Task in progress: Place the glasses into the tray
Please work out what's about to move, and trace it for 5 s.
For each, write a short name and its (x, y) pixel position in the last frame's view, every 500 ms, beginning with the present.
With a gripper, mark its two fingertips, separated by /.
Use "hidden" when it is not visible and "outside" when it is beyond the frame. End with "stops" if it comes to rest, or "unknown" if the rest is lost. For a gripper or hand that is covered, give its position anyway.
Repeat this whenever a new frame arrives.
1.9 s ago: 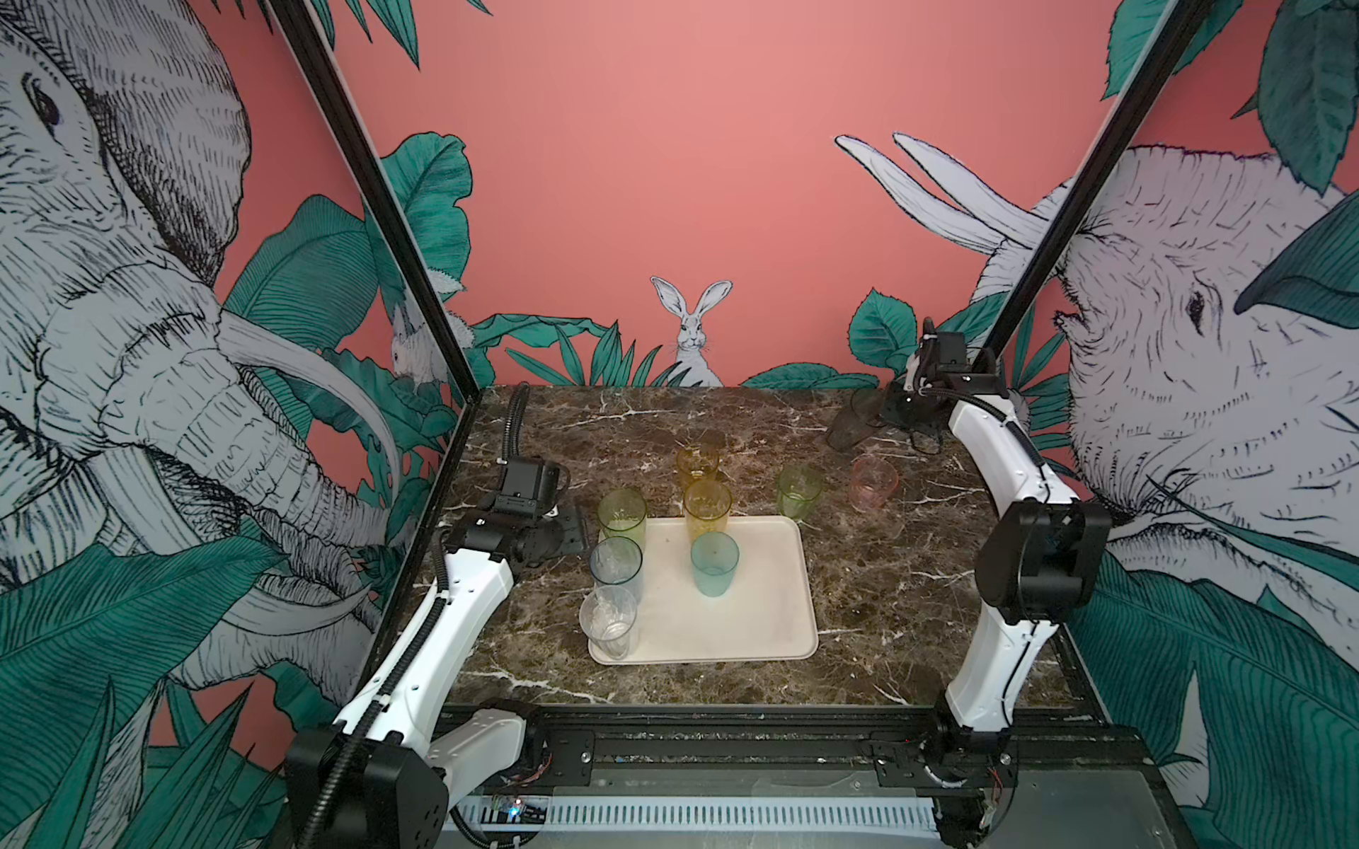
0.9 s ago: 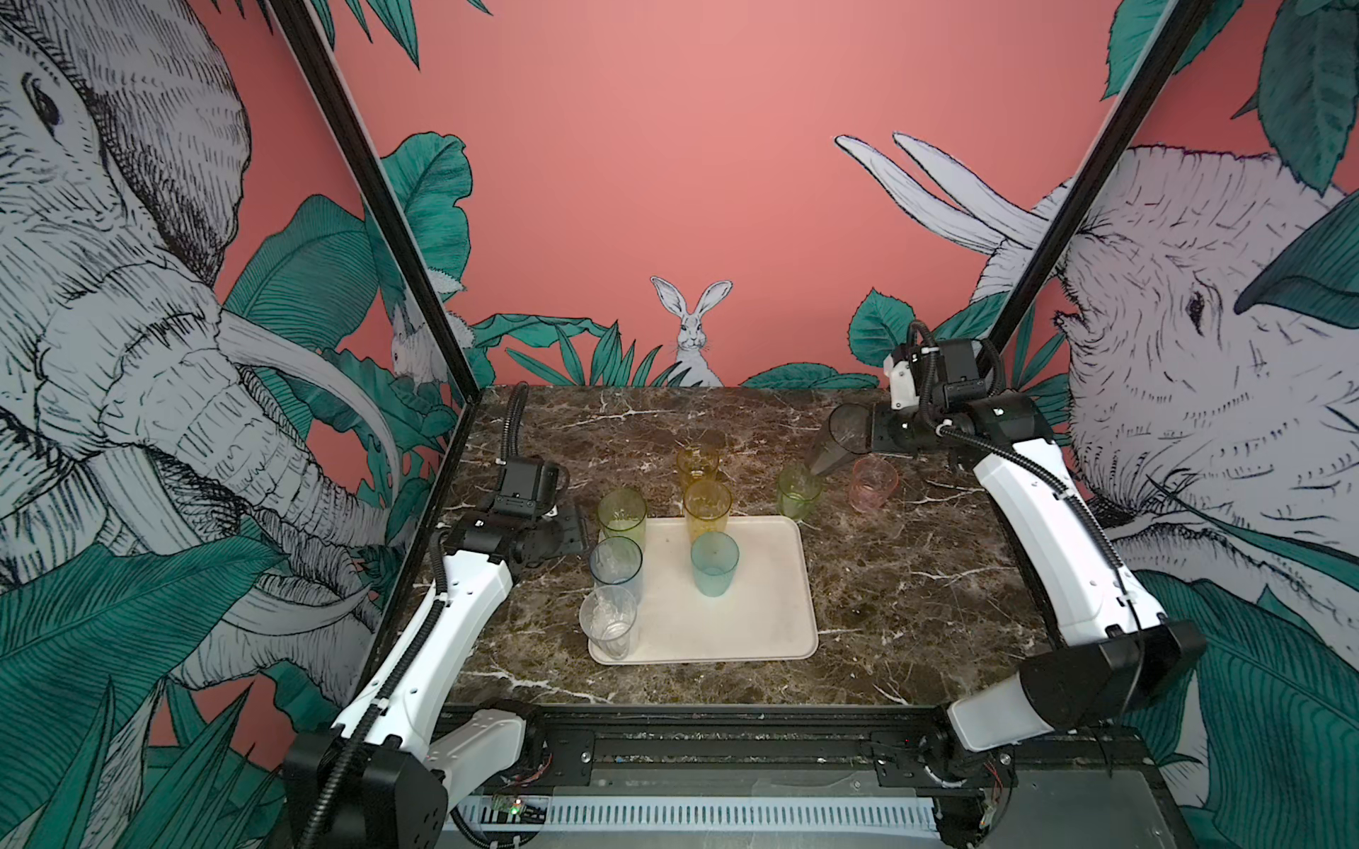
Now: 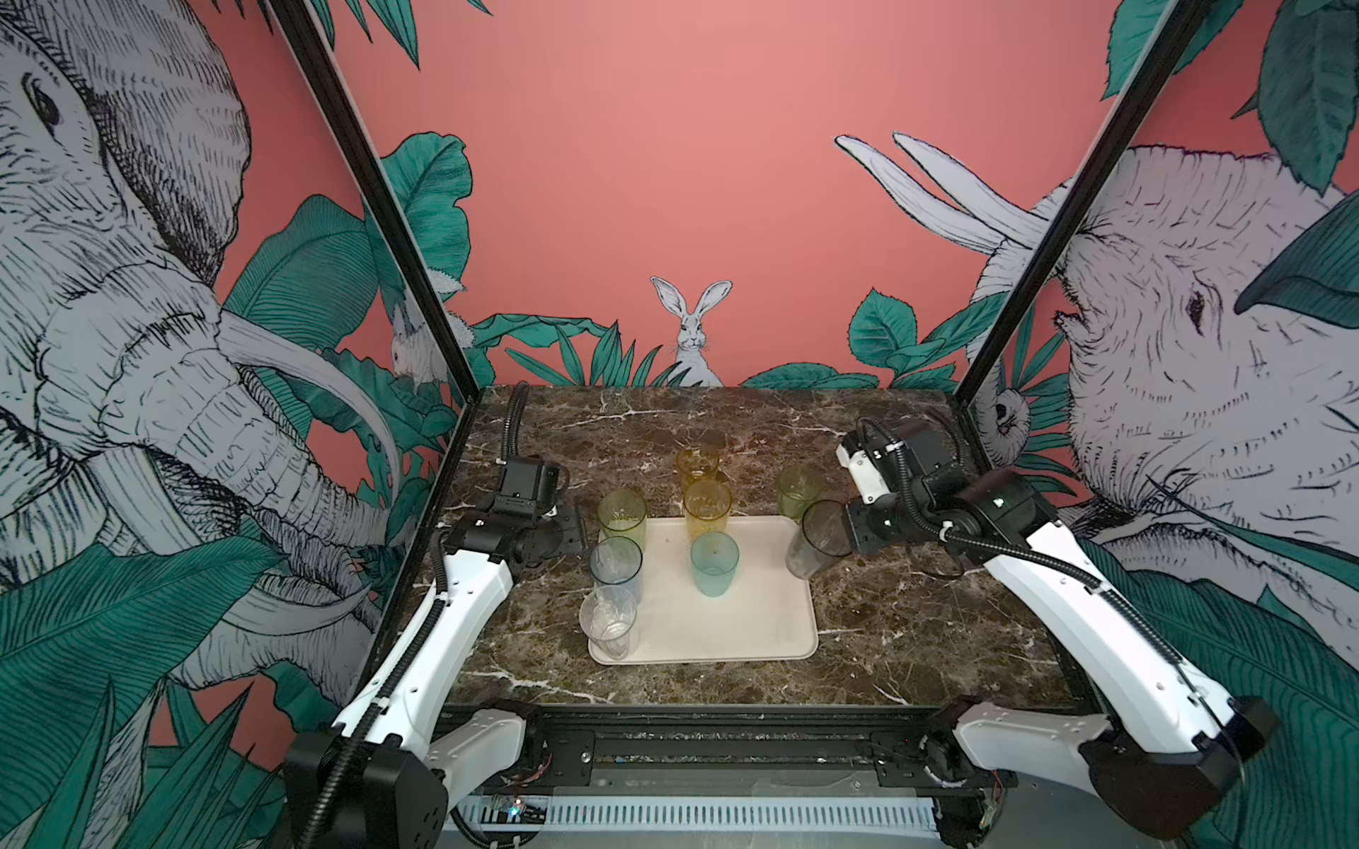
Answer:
dark grey glass: (820, 539) (781, 579) (753, 604) (733, 612) (721, 619) stops
robot's right gripper: (845, 522)/(849, 521) (801, 557)/(804, 555) (764, 587)/(766, 585) (739, 599)/(742, 596) (735, 598)/(737, 595) (730, 596)/(734, 593) (722, 599)/(736, 584) (714, 580)/(739, 556) (722, 516)/(755, 493) (725, 453)/(762, 438) (713, 434)/(748, 425)

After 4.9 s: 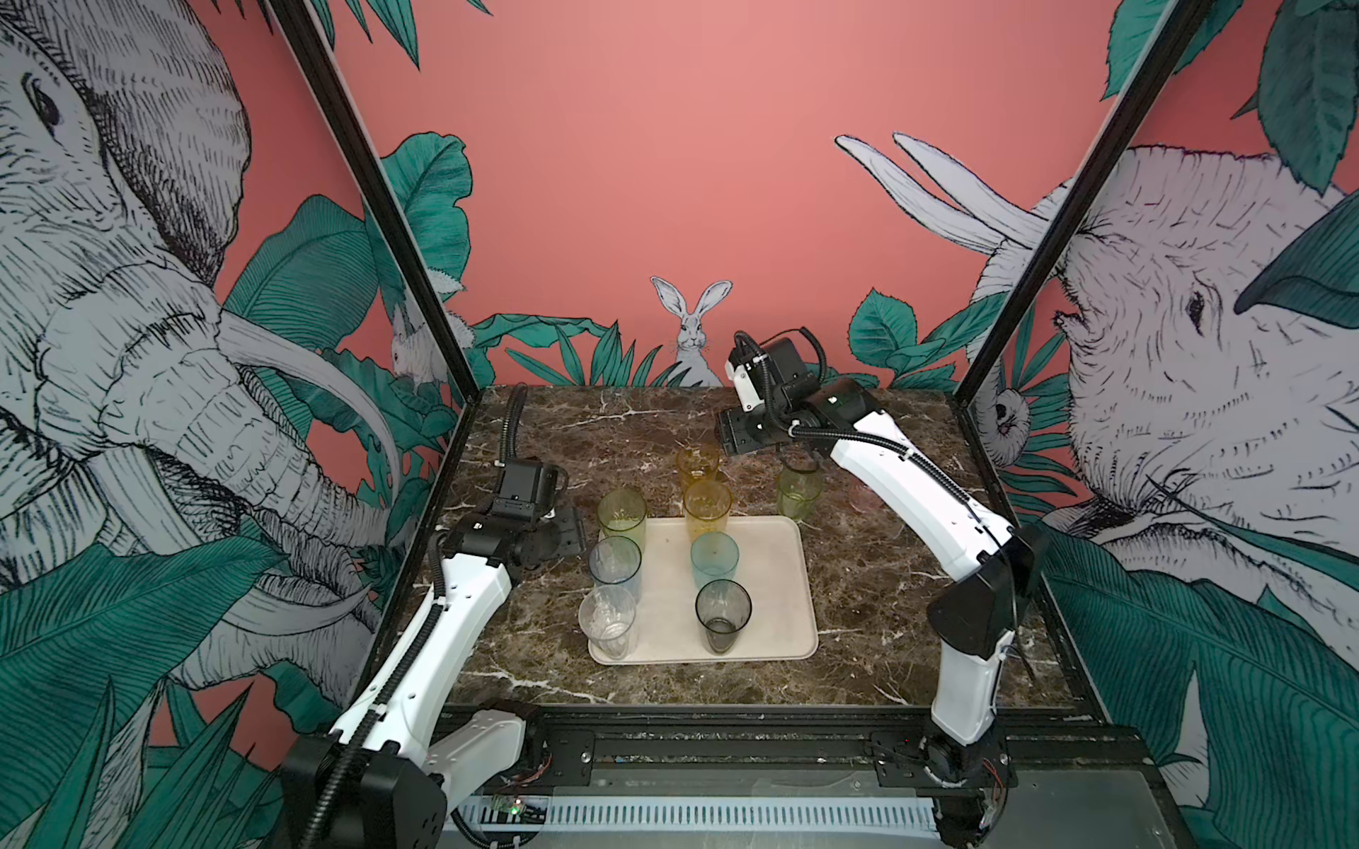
short yellow glass: (699, 458) (699, 458) (699, 458) (699, 458) (699, 458) (699, 458) (697, 458) (694, 458) (695, 455) (711, 444) (743, 422)
robot's right gripper: (716, 435)/(752, 426) (701, 449)/(733, 442) (706, 448)/(738, 443) (706, 447)/(731, 444) (702, 455)/(724, 454) (704, 458)/(720, 457) (706, 455)/(715, 455) (708, 453)/(712, 453) (710, 453)/(712, 453) (727, 430)/(729, 430) (766, 412)/(768, 412)

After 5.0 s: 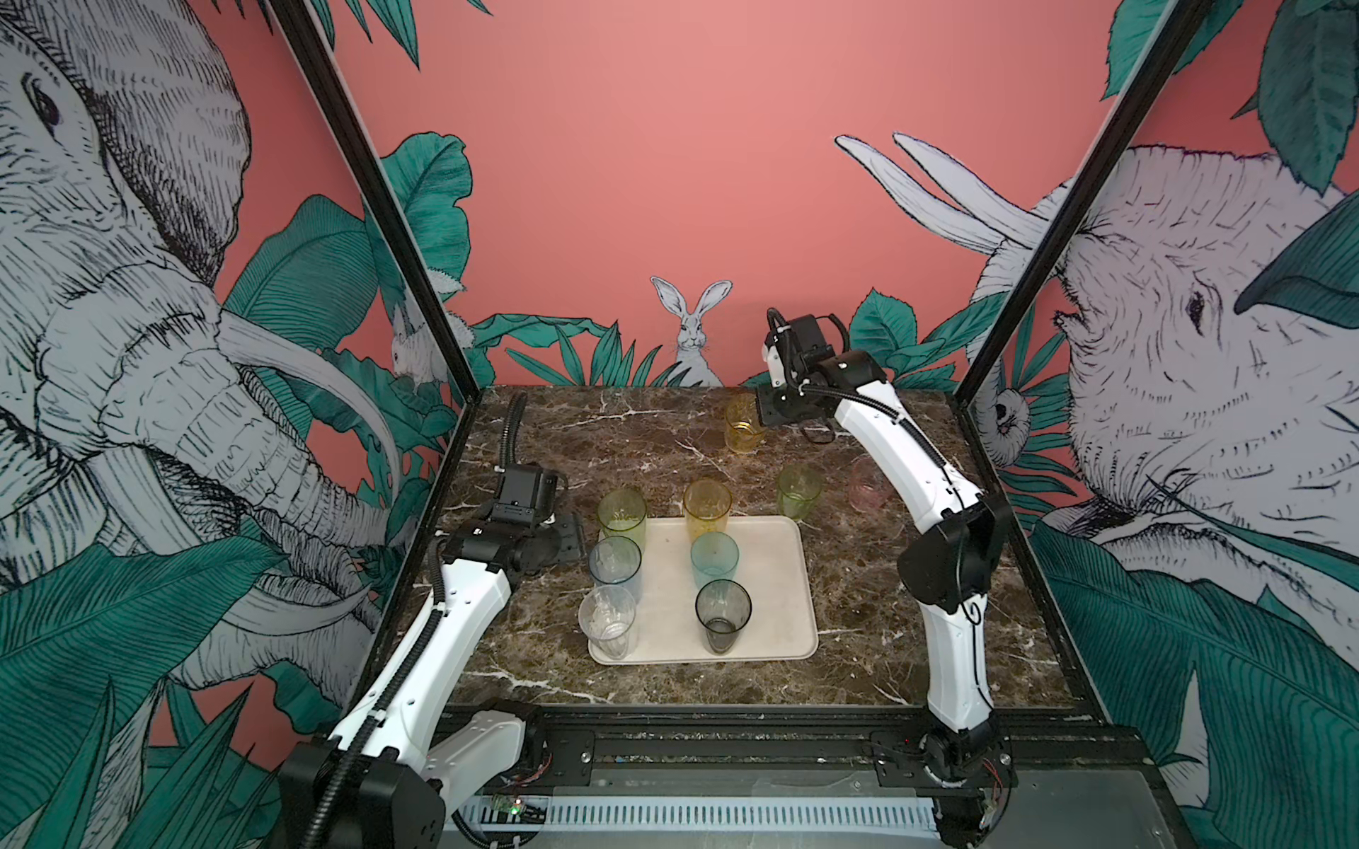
short yellow glass: (743, 422) (779, 449) (789, 483) (785, 507) (776, 515) stops
robot's right gripper: (766, 412)/(768, 412) (806, 436)/(808, 436) (811, 477)/(814, 476) (805, 503)/(807, 502) (796, 507)/(798, 506) (792, 512)/(794, 512) (791, 513)/(793, 513) (788, 516)/(799, 514) (790, 488)/(807, 485) (811, 475)/(833, 473) (812, 478)/(837, 479)

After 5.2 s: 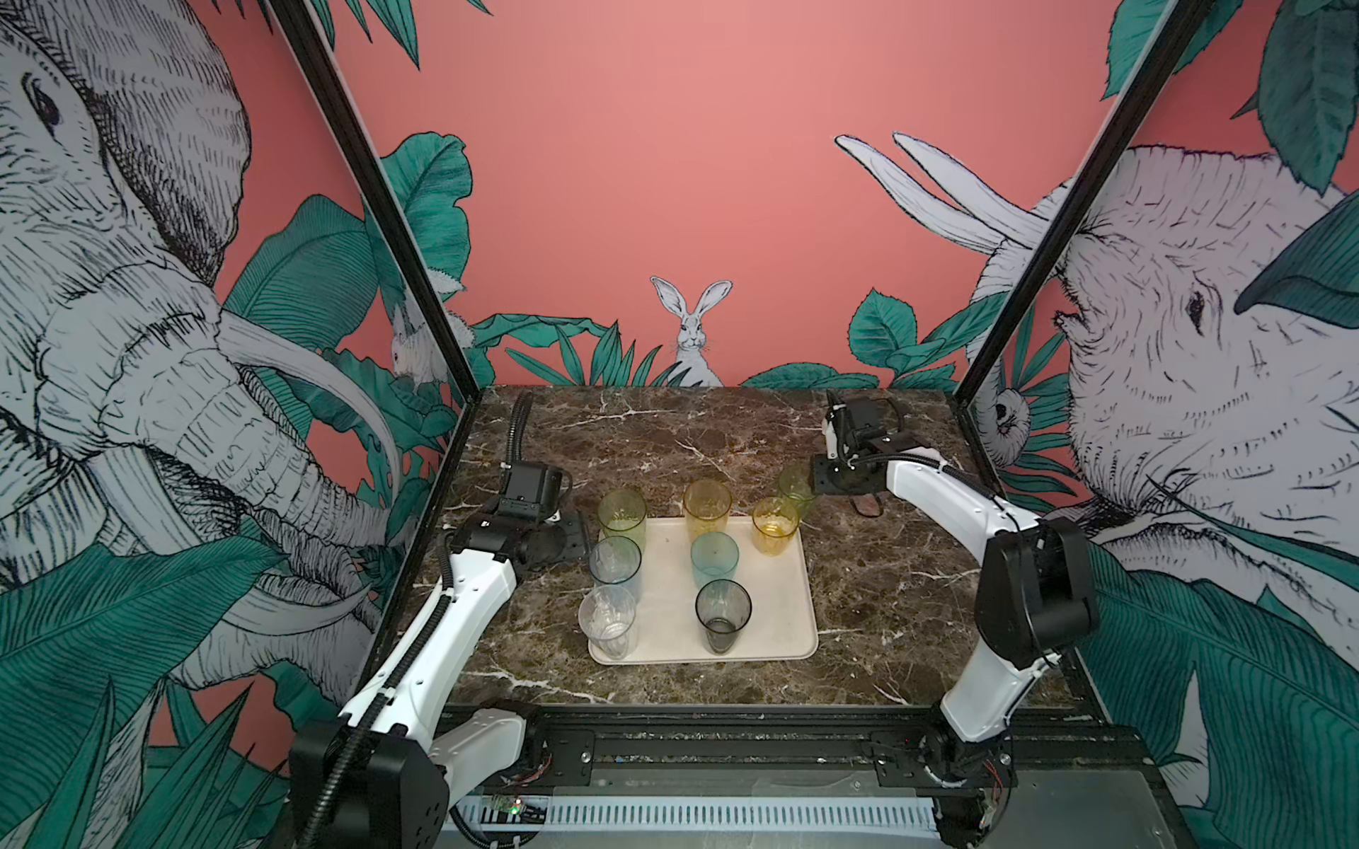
short green glass: (796, 490) (796, 490) (796, 490) (796, 490) (806, 482) (823, 479) (837, 520) (825, 555) (800, 570) (789, 574) (785, 570)
robot's right gripper: (810, 481)/(835, 482) (807, 486)/(828, 487) (813, 488)/(821, 489) (817, 488)/(819, 488) (824, 484)/(826, 484) (848, 477)/(850, 478) (866, 516)/(869, 516) (851, 553)/(854, 553) (821, 563)/(823, 563) (808, 569)/(810, 568) (805, 565)/(807, 564)

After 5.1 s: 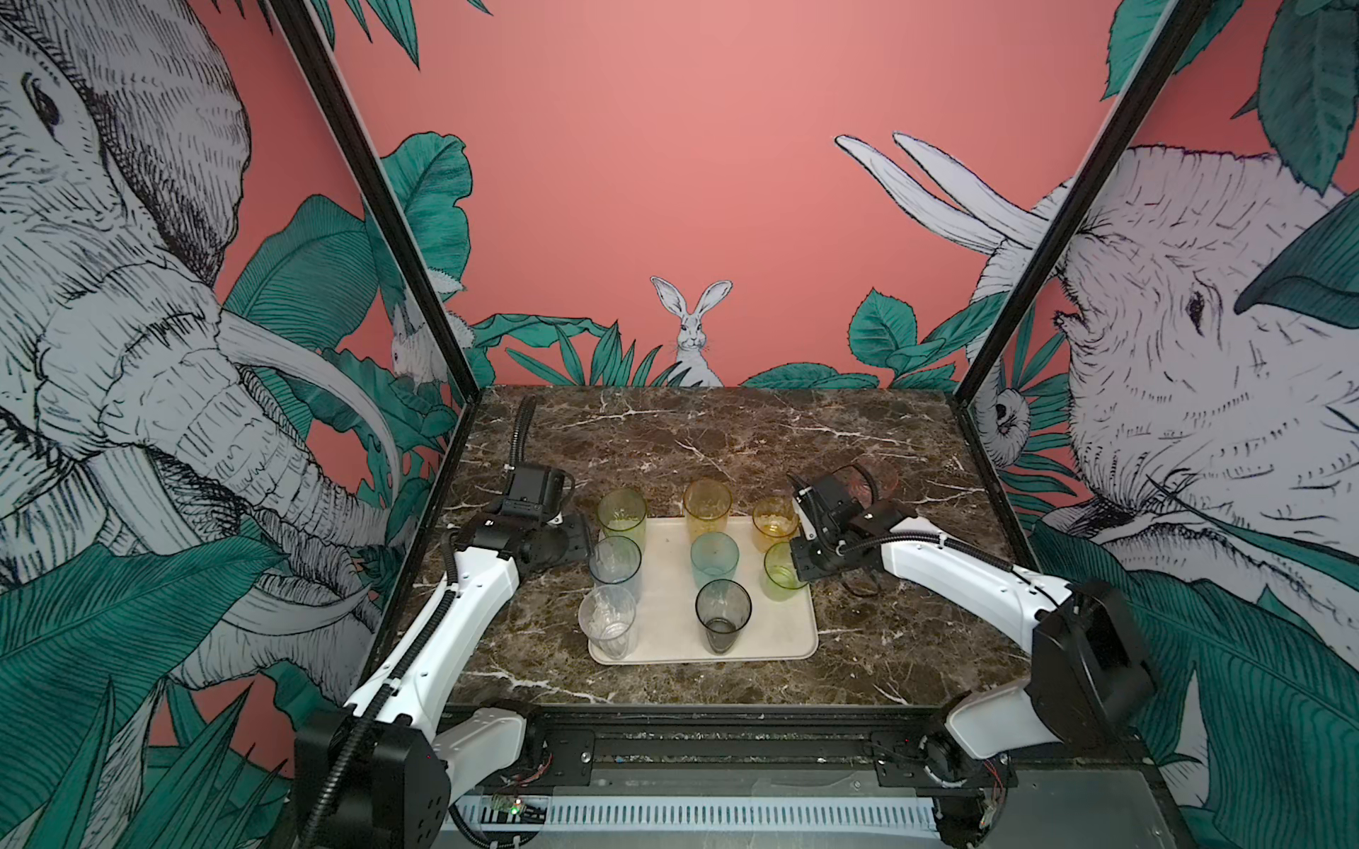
robot's right gripper: (805, 563)/(807, 563) (802, 560)/(804, 560) (794, 557)/(808, 554) (796, 540)/(815, 537) (830, 509)/(858, 507) (863, 472)/(902, 477) (879, 474)/(916, 483) (877, 481)/(911, 493) (877, 478)/(906, 490) (875, 477)/(894, 485) (882, 479)/(889, 482)

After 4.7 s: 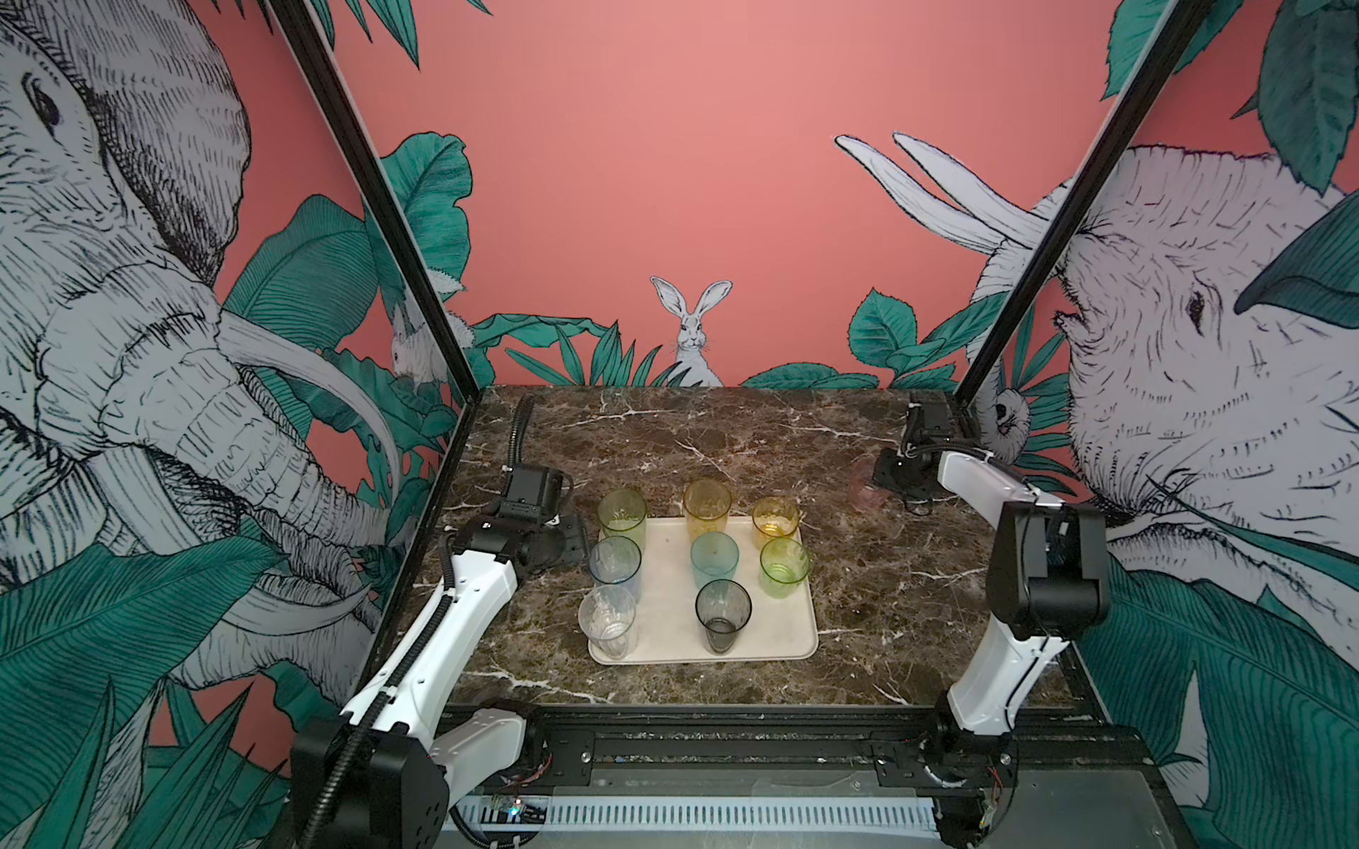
pink glass: (871, 484) (866, 480) (863, 473) (862, 471) (859, 475) (858, 496) (856, 529) (857, 574) (844, 611) (815, 619) (796, 621)
robot's right gripper: (877, 477)/(892, 484) (884, 481)/(887, 482) (882, 475)/(885, 476) (883, 475)/(886, 477) (882, 475)/(885, 476) (875, 494)/(878, 495) (879, 522)/(883, 522) (884, 568)/(887, 568) (869, 607)/(873, 606) (835, 611)/(838, 610) (813, 613)/(816, 612)

